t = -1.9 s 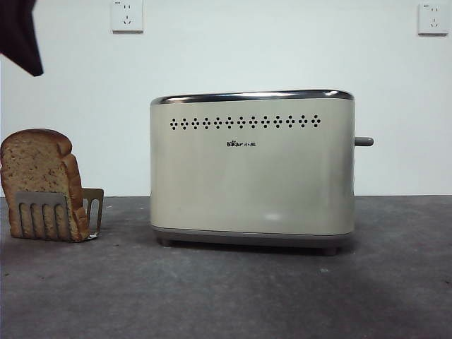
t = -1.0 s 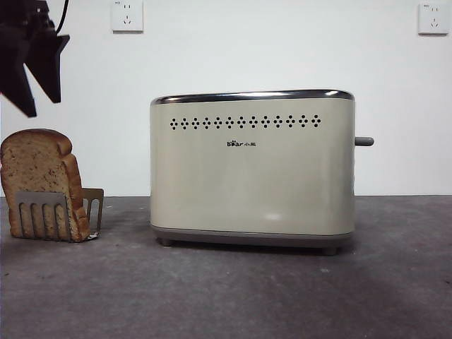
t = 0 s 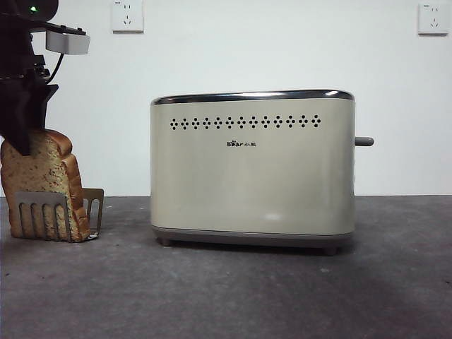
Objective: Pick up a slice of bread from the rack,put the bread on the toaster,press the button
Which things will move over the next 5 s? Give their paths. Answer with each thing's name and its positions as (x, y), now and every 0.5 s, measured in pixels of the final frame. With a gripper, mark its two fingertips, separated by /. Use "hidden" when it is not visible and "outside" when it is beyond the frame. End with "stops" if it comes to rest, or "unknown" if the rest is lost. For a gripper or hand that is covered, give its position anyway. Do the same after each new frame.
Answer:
slice of bread: (44, 186) (47, 184) (49, 149) (82, 61) (145, 0) (231, 1) (237, 28) (240, 48) (240, 70) (244, 96) (244, 107)
left gripper: (26, 155)/(41, 145) (32, 151)/(38, 146) (31, 119)/(36, 114) (59, 20)/(63, 17) outside outside outside (222, 9)/(225, 11) (226, 40)/(228, 41) (236, 68)/(238, 68) outside

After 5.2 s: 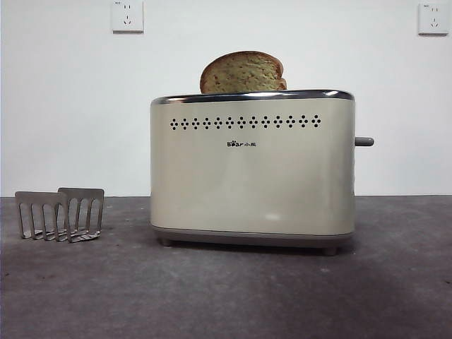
slice of bread: (244, 107) (244, 107) (244, 107) (244, 107) (244, 119) (244, 135) (244, 144) (244, 145) (244, 146) (244, 133) (244, 113)
gray toaster lever: (364, 142) (364, 142) (364, 142) (364, 143) (364, 154) (364, 171) (364, 184) (364, 187) (364, 188) (364, 172) (364, 146)
right gripper: outside (409, 62)/(407, 59) (366, 91)/(364, 88) (364, 135)/(362, 132) (360, 148)/(358, 145) (363, 165)/(361, 162) (363, 178)/(361, 175) (361, 181)/(359, 178) (359, 182)/(357, 179) (366, 166)/(364, 164) outside

